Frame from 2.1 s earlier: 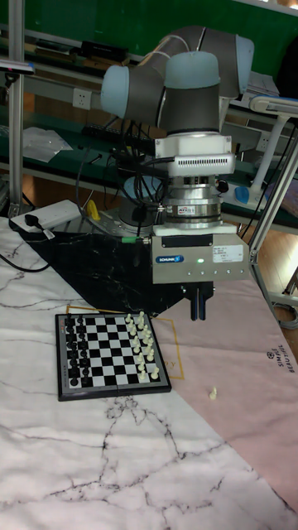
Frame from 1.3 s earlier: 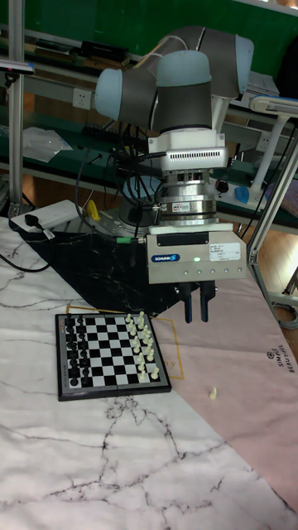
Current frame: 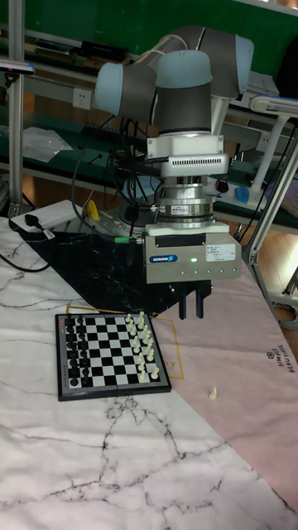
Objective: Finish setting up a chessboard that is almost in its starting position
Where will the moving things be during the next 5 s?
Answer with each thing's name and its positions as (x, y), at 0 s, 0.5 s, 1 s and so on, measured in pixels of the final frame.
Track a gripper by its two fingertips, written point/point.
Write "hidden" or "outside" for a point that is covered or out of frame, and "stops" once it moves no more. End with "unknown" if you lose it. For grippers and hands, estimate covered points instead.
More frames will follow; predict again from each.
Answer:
robot gripper: (183, 319)/(200, 318) (186, 336)/(203, 335) (189, 353)/(206, 353) (193, 365)/(210, 366) (198, 370)/(215, 371) (204, 376)/(220, 376) (208, 382)/(223, 382) (208, 390)/(222, 390) (208, 396)/(222, 397) stops

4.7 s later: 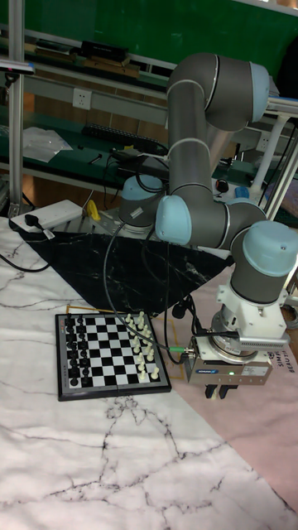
white chess knight: (213, 394) (213, 394) (213, 394) (213, 394) (213, 394) (213, 393) (213, 393) (205, 387) (198, 380) (187, 371) (176, 362)
robot gripper: (208, 398)/(222, 398) (208, 397)/(222, 398) (208, 397)/(222, 397) (208, 397)/(222, 398) (207, 397)/(221, 399) (208, 397)/(219, 398) (209, 396)/(217, 397) (201, 389)/(209, 390) (194, 383)/(202, 384) (183, 373)/(190, 374) (172, 365)/(180, 366)

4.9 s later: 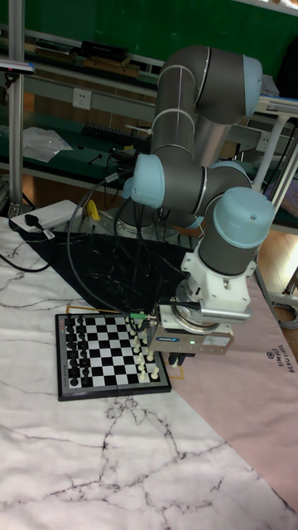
white chess knight: (176, 361) (178, 364) (180, 366) (177, 364) (172, 361) (166, 359) (162, 358) (159, 360) (157, 362) (155, 364) (154, 365)
robot gripper: (171, 364)/(179, 365) (173, 367)/(182, 368) (176, 370)/(184, 371) (173, 367)/(181, 368) (168, 364)/(176, 364) (162, 362)/(170, 362) (157, 361)/(166, 361) (155, 363)/(163, 363) (152, 365)/(160, 365) (150, 367)/(158, 367) (150, 368)/(157, 368)

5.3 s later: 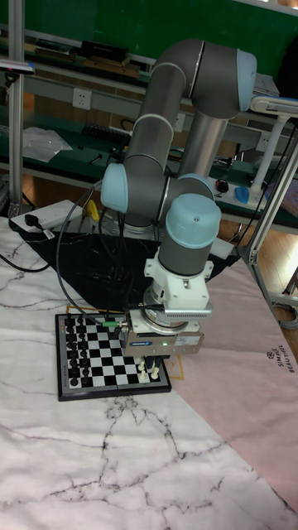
robot gripper: (149, 368)/(157, 368) (149, 369)/(157, 368) (149, 369)/(157, 369) (149, 369)/(157, 369) (148, 369)/(157, 369) (148, 369)/(158, 369) (148, 370)/(159, 369) (148, 370)/(160, 368) (148, 366)/(161, 365) (150, 364)/(162, 363) (153, 363)/(163, 363)

